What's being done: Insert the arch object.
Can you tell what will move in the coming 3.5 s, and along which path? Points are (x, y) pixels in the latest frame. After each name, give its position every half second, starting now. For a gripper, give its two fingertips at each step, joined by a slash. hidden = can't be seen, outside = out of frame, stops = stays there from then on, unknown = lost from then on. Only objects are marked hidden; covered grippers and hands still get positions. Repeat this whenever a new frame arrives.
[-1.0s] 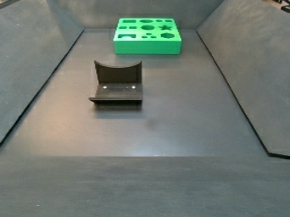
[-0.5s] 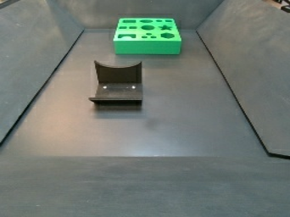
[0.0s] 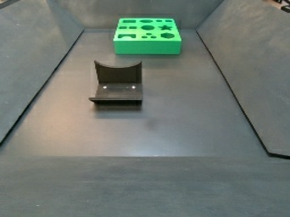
green arch peg: hidden (139, 1) (134, 7) (130, 14) (126, 20) (125, 21) (127, 26) (131, 33)
robot gripper: outside outside (123, 5)/(145, 6) (119, 16)/(141, 17) (116, 22)/(137, 22) (114, 23)/(135, 23) (116, 28)/(137, 28) (121, 36)/(141, 36)

